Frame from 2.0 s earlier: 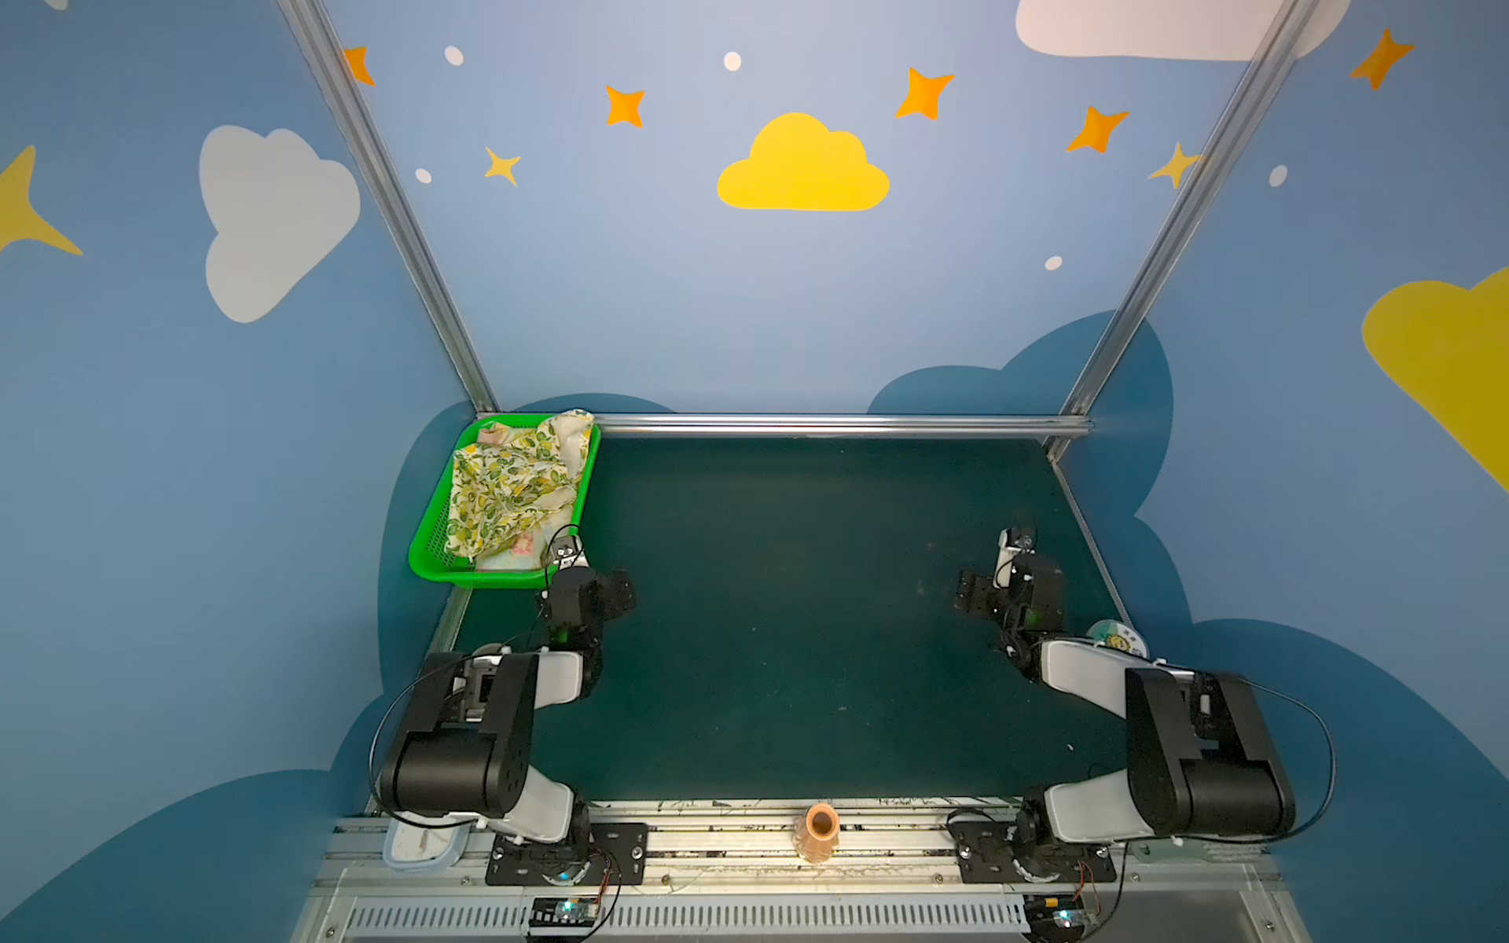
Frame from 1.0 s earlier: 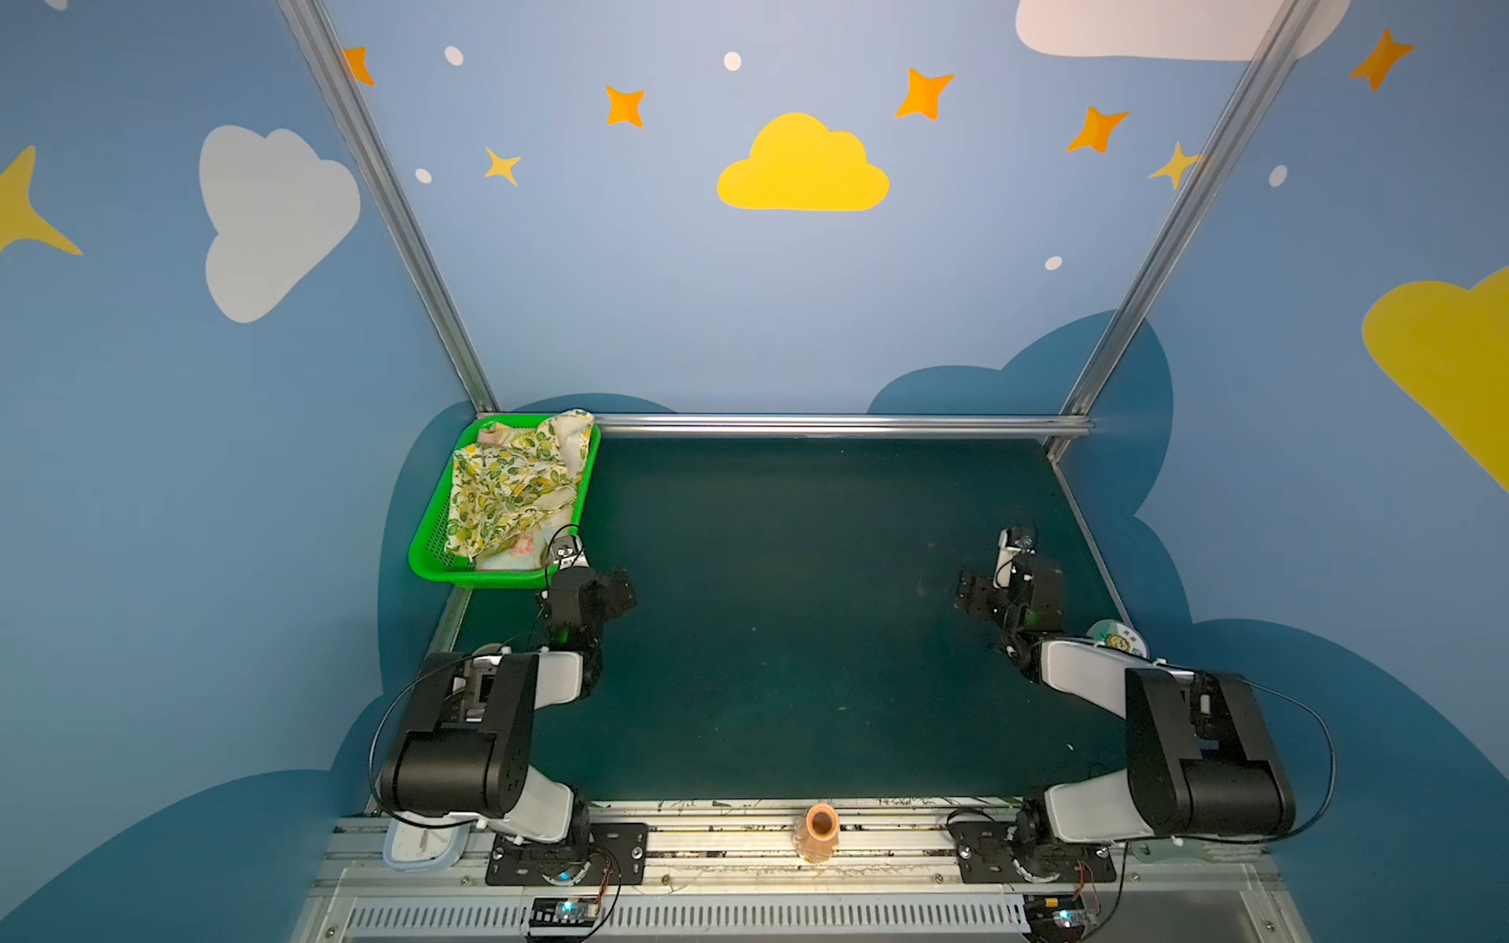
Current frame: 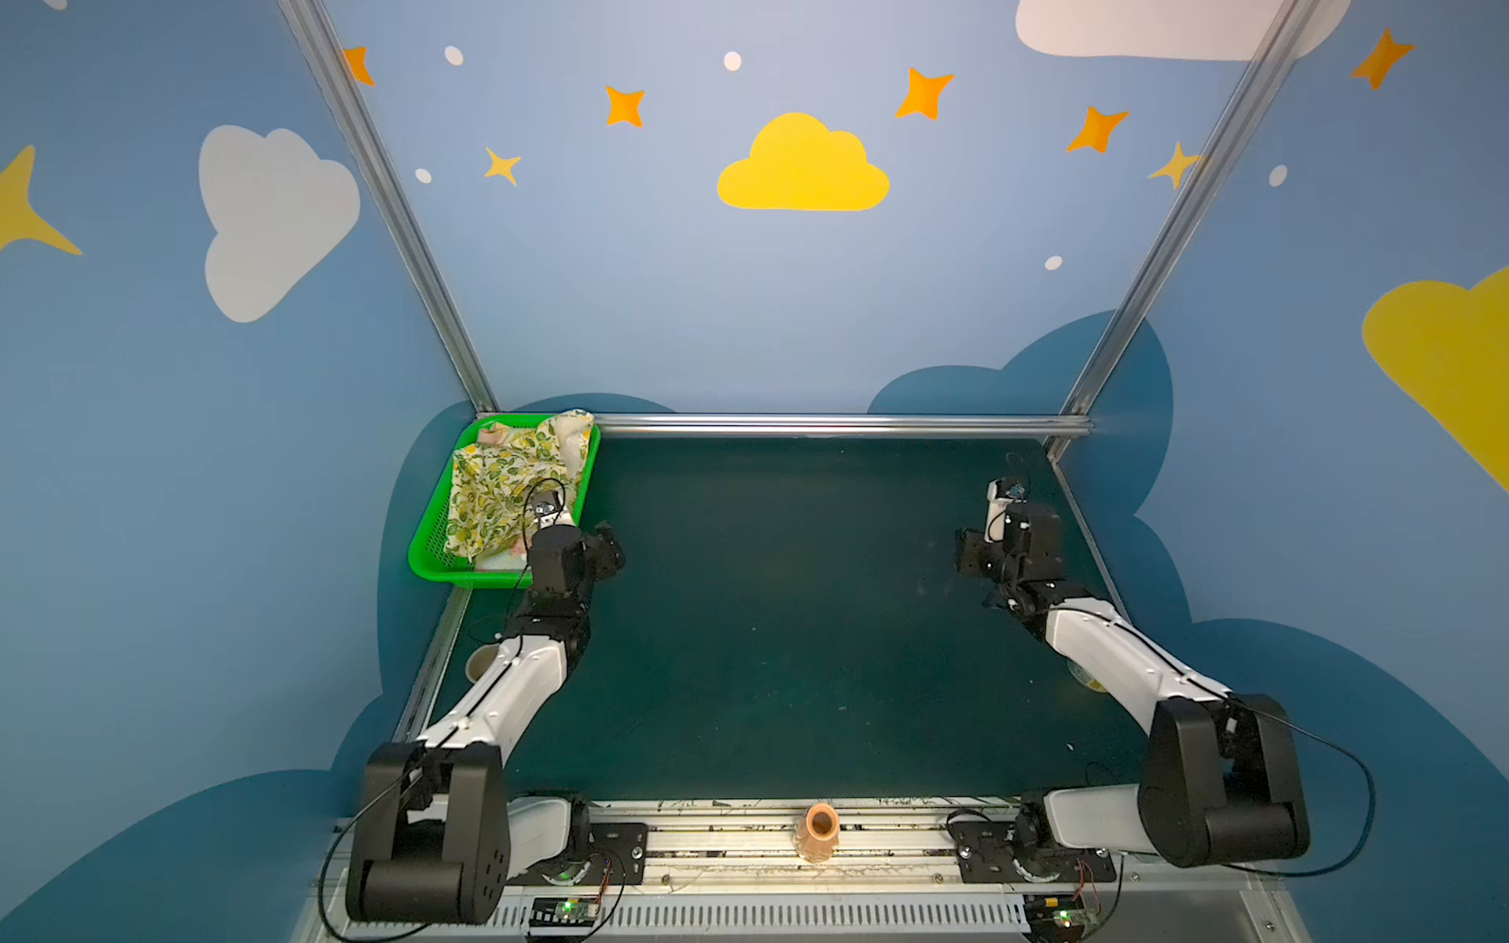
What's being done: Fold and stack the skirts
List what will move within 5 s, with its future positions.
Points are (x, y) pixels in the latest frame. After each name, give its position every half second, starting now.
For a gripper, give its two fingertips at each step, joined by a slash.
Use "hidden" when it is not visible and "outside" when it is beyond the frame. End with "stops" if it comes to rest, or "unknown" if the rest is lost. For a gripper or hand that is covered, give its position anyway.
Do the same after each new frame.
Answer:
lemon print skirt: (507, 490) (507, 490) (508, 490) (511, 489) (514, 486) (535, 472) (618, 448) (733, 490) (771, 528) (801, 559) (801, 562)
robot's left gripper: (561, 539)/(606, 525) (487, 508)/(529, 472) (480, 536)/(510, 502) (498, 510)/(514, 492) (505, 479)/(506, 479) (503, 378)/(503, 377) (589, 313)/(590, 313) (736, 339)/(737, 339) (778, 451)/(779, 451) (691, 567)/(723, 554) (675, 610)/(715, 591)
robot's right gripper: (956, 538)/(989, 540) (918, 533)/(948, 535) (902, 528)/(929, 530) (897, 517)/(923, 519) (897, 523)/(920, 524) (902, 507)/(926, 508) (900, 512)/(924, 512) (902, 516)/(926, 515) (897, 541)/(919, 540) (876, 576)/(898, 578) (897, 580)/(921, 587)

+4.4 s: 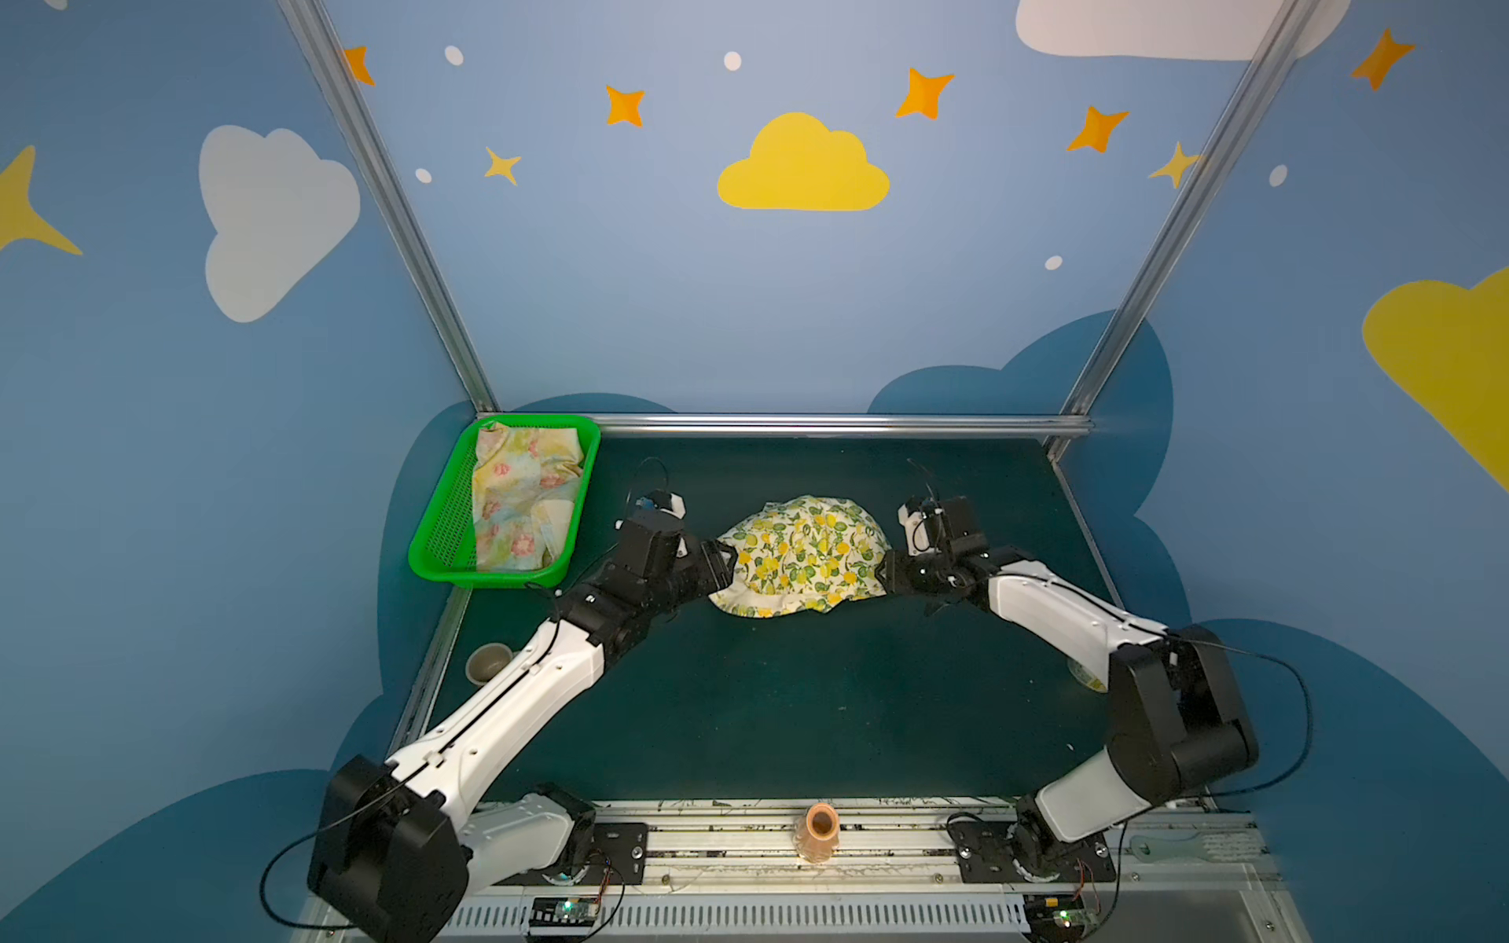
lemon print skirt: (802, 559) (801, 561) (800, 563) (799, 566) (780, 553) (776, 558) (788, 586) stops
robot's left gripper: (705, 565)/(734, 554) (677, 597)/(716, 579) (677, 638)/(708, 619) (706, 633)/(707, 632) (678, 560)/(679, 560) (641, 509)/(641, 508) (651, 511)/(652, 511) (677, 533)/(677, 533) (666, 521)/(688, 495) (655, 606)/(683, 582) (694, 698)/(724, 681)
robot's right gripper: (878, 579)/(900, 580) (891, 582)/(916, 588) (895, 586)/(913, 594) (897, 588)/(897, 588) (908, 528)/(908, 528) (933, 496)/(934, 496) (938, 505)/(938, 505) (897, 532)/(897, 532) (880, 510)/(893, 518) (884, 548)/(902, 552) (866, 639)/(886, 641)

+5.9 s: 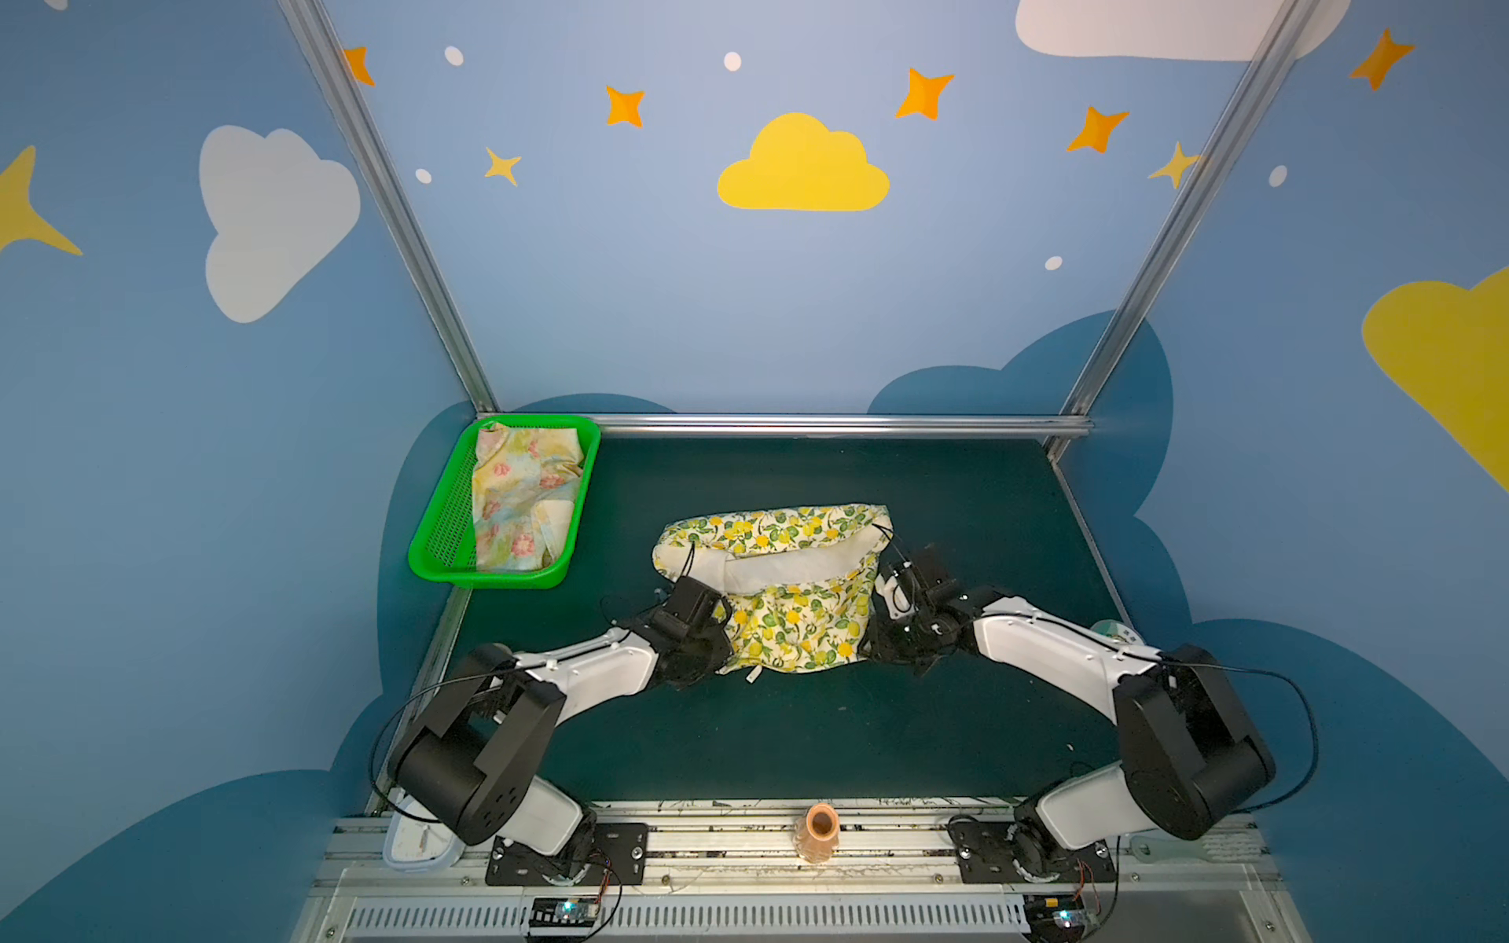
lemon print skirt: (778, 582) (773, 578) (767, 576) (766, 571) (766, 567) (774, 570) (775, 587) (776, 604) (779, 614) stops
robot's left gripper: (717, 659)/(723, 655) (711, 636)/(713, 635) (711, 630)/(712, 629) (707, 623)/(708, 622) (703, 607)/(704, 607) (679, 570)/(680, 569) (691, 625)/(708, 613) (670, 614)/(712, 590) (683, 686)/(730, 672) (693, 690)/(737, 676) (706, 666)/(749, 651)
robot's right gripper: (861, 656)/(880, 658) (856, 661)/(875, 663) (851, 649)/(870, 651) (844, 644)/(865, 645) (849, 631)/(849, 631) (880, 568)/(880, 568) (873, 616)/(873, 616) (866, 597)/(881, 604) (848, 633)/(869, 631) (858, 674)/(880, 665) (860, 695)/(882, 682)

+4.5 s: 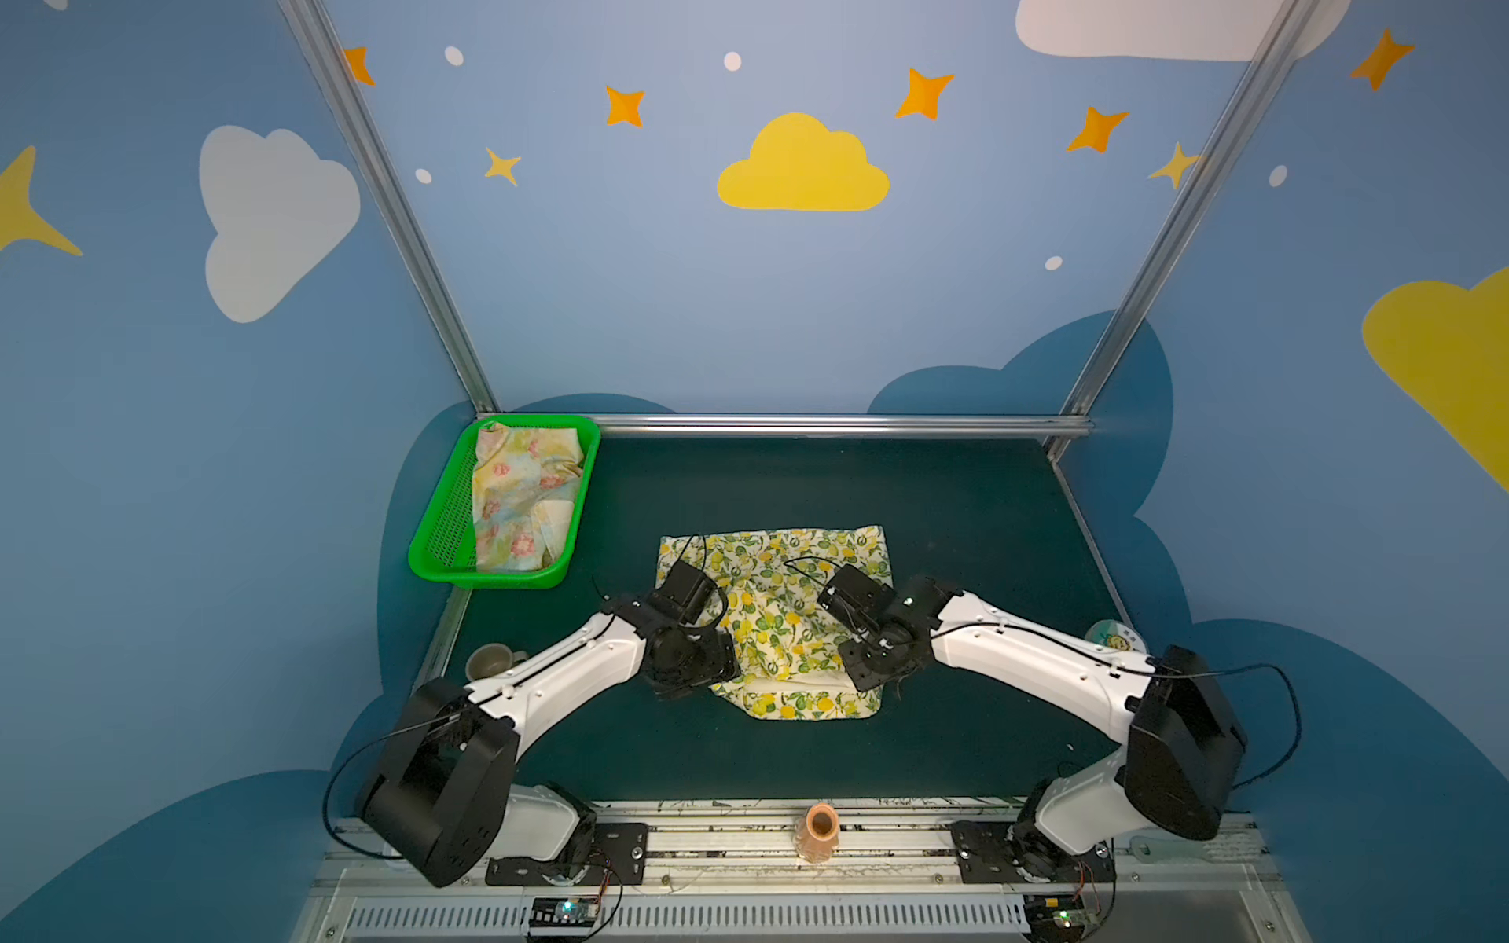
robot's left gripper: (694, 689)/(738, 674) (706, 666)/(749, 651) (699, 663)/(742, 648) (684, 690)/(726, 680) (707, 700)/(752, 696) (719, 652)/(721, 652) (731, 586)/(732, 586) (740, 568)/(771, 555) (733, 603)/(766, 596) (767, 616)/(800, 617) (750, 636)/(784, 639)
robot's right gripper: (859, 676)/(882, 666) (860, 696)/(881, 683) (876, 678)/(886, 672) (884, 653)/(885, 653) (871, 639)/(871, 639) stops

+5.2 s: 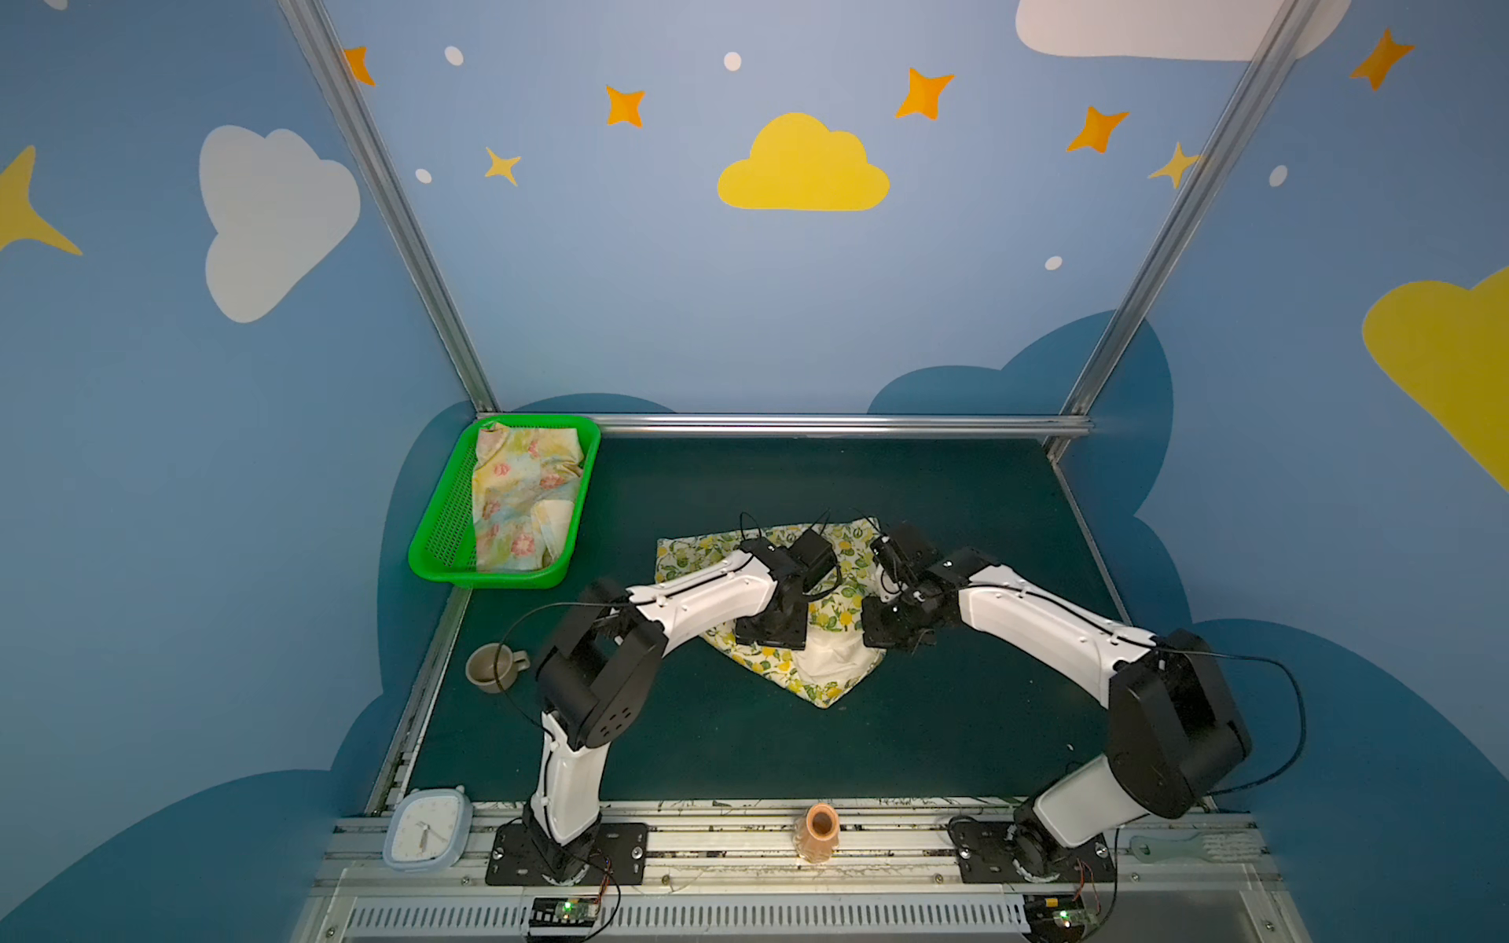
lemon print skirt: (776, 604) (776, 604) (771, 601) (770, 599) (769, 592) (773, 568) (795, 485) (786, 583) (790, 613) stops
robot's left gripper: (754, 639)/(788, 642) (749, 643)/(779, 647) (725, 646)/(743, 649) (705, 650)/(720, 650) (725, 637)/(734, 638) (709, 548)/(709, 548) (691, 421)/(691, 421) (675, 647)/(703, 639) (707, 670)/(744, 664) (748, 679)/(784, 684) (755, 660)/(782, 665)
robot's right gripper: (871, 645)/(871, 646) (871, 645)/(871, 645) (871, 646)/(871, 646) (871, 646)/(871, 646) (871, 646)/(871, 646) (875, 564)/(875, 564) (886, 435)/(886, 435) (869, 636)/(881, 637) (874, 645)/(894, 647) (867, 667)/(886, 666) (868, 667)/(886, 667)

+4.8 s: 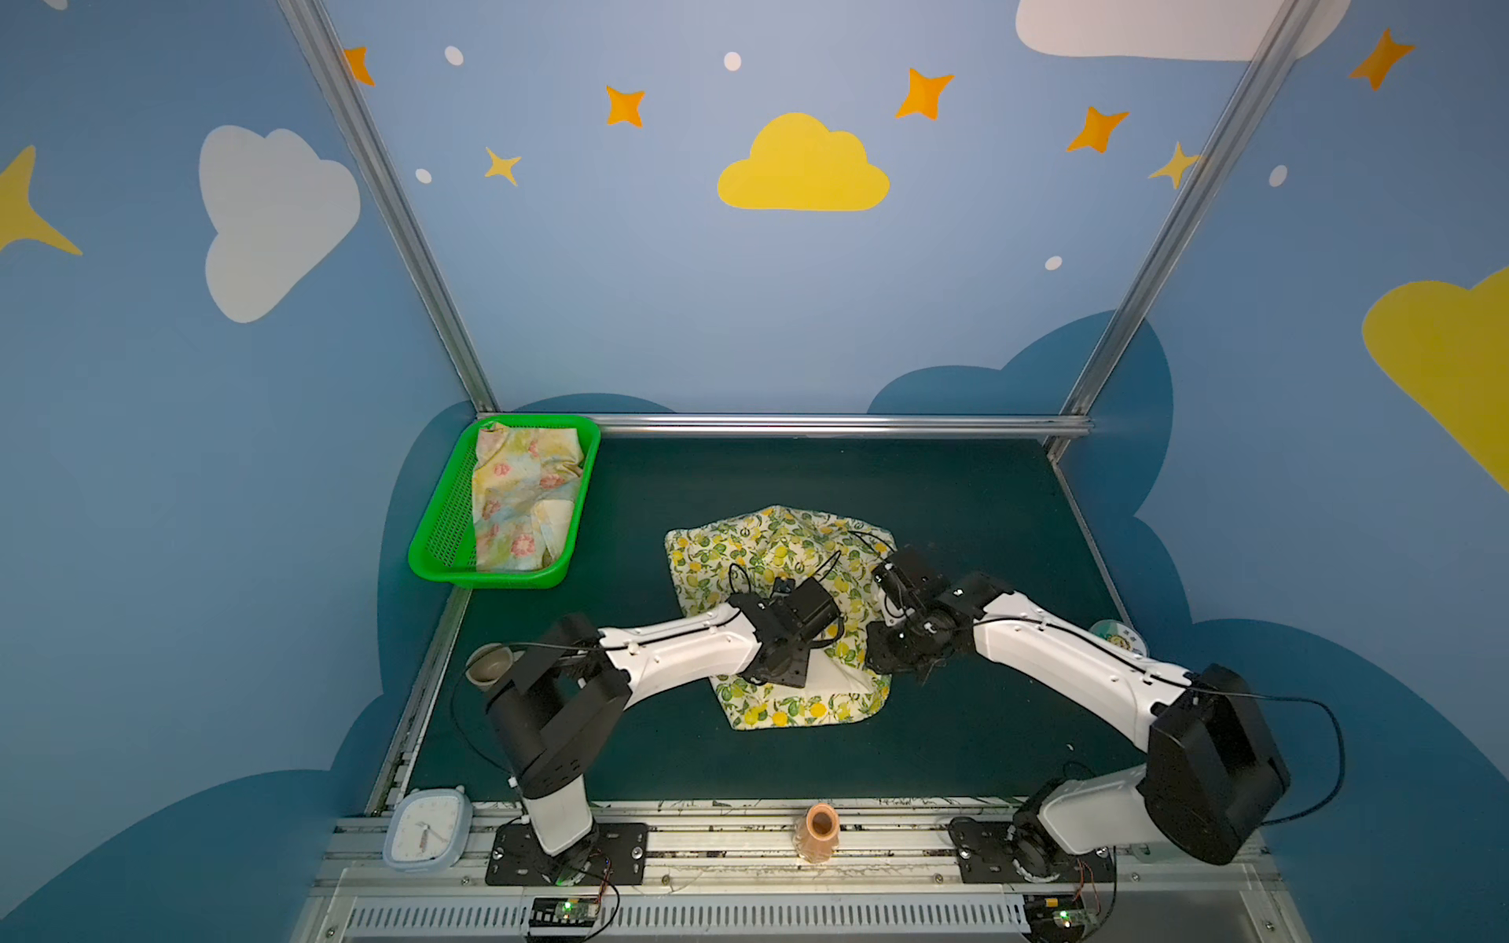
lemon print skirt: (790, 613) (790, 613) (788, 618) (780, 629) (780, 629) (784, 588) (787, 546) (804, 529) (793, 483) (784, 477) (780, 552)
robot's left gripper: (759, 662)/(792, 668) (754, 655)/(766, 658) (722, 663)/(723, 663) (697, 673)/(697, 673) (696, 674)/(697, 674) (687, 673)/(688, 673) (666, 526)/(666, 526) (646, 455)/(651, 455) (672, 391)/(675, 391) (668, 497)/(669, 497) (682, 658)/(712, 651)
robot's right gripper: (867, 667)/(886, 666) (868, 667)/(885, 667) (866, 678)/(886, 674) (868, 696)/(887, 688) (859, 716)/(879, 704) (881, 698)/(881, 698) (892, 541)/(893, 541) (908, 508)/(908, 508) (913, 416)/(913, 416) (892, 531)/(892, 531) (878, 640)/(897, 640)

